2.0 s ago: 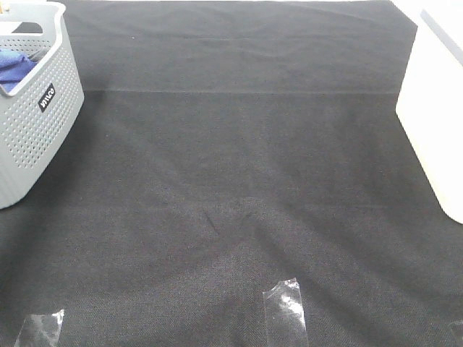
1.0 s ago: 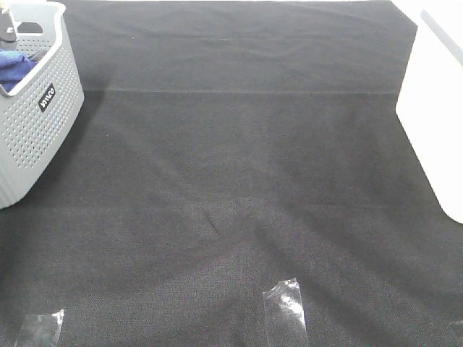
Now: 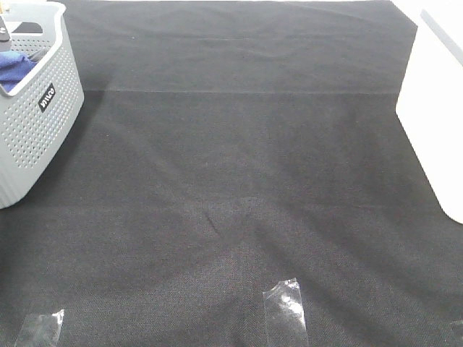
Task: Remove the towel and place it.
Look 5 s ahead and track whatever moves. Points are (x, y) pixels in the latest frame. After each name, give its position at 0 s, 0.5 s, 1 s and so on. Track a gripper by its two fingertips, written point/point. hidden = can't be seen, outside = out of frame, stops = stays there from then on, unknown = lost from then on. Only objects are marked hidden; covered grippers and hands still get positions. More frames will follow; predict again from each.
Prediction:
blue towel: (13, 69) (13, 69) (14, 66) (13, 60) (10, 71) (16, 55) (46, 49) (65, 51) (72, 53) (76, 49) (62, 54)
right gripper: outside outside outside outside outside outside (378, 180)/(412, 126) (281, 86)/(295, 50) (220, 50)/(225, 26) (146, 52)/(155, 24) (82, 100)/(103, 64)

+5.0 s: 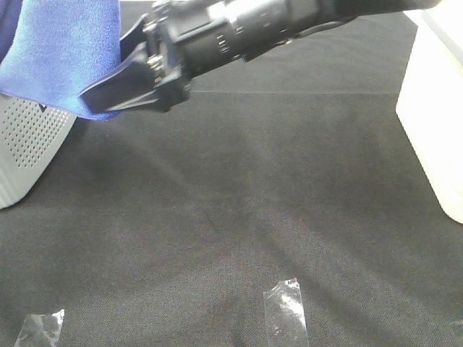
blue towel: (62, 54) (61, 52) (67, 55) (80, 55) (88, 49) (165, 75) (242, 101) (238, 90) (221, 73) (205, 56) (213, 53)
right gripper: (82, 100)/(103, 64) (79, 109)/(100, 71) (100, 93)/(110, 78) (123, 100)/(126, 96) (129, 77)/(131, 72) outside outside outside outside outside outside

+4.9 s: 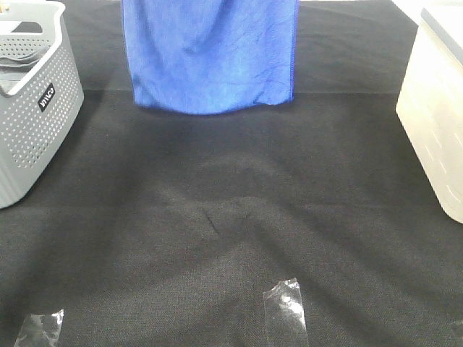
blue towel: (211, 53) (227, 52) (224, 59) (230, 60) (239, 59) (234, 64) (220, 75) (212, 87) (224, 109) (229, 178) (238, 233)

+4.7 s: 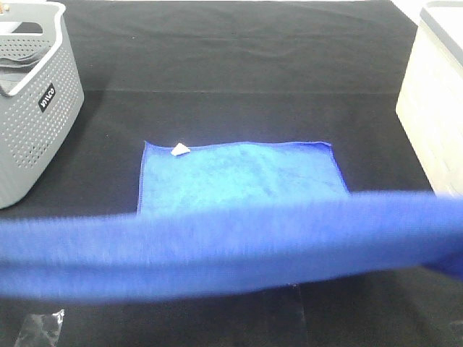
blue towel: (231, 226) (243, 240) (255, 254) stops
left gripper: outside outside outside outside outside outside outside outside (115, 237)/(160, 248) (102, 151)/(148, 149) (121, 145)/(160, 141)
right gripper: outside outside outside outside outside outside outside outside (371, 195)/(418, 198) (370, 125)/(411, 132) (340, 118)/(376, 122)

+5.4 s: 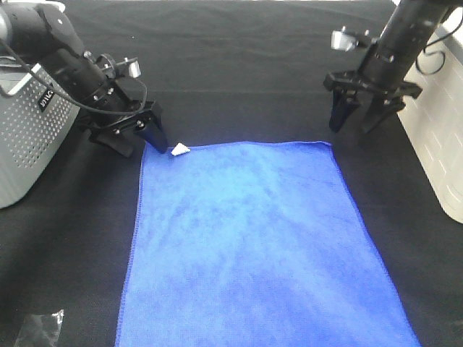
blue towel: (255, 254) (255, 254) (255, 254) (255, 254) (255, 254) (255, 254) (255, 254) (255, 254) (256, 253) (259, 244) (260, 223)
left gripper: (129, 156)/(163, 153) (130, 159)/(164, 157) (130, 160)/(164, 158) (130, 160)/(164, 158) (130, 162)/(164, 160) (140, 163)/(176, 163) (150, 164)/(186, 167) (156, 164)/(183, 167) (166, 161)/(172, 162) (169, 128)/(175, 129) (172, 84)/(177, 84)
right gripper: (334, 132)/(365, 132) (328, 157)/(357, 157) (327, 156)/(357, 158) (313, 152)/(352, 158) (306, 154)/(343, 160) (305, 152)/(340, 158) (298, 147)/(331, 153) (310, 148)/(325, 149) (317, 148)/(322, 147) (316, 118)/(321, 117) (321, 69)/(326, 68)

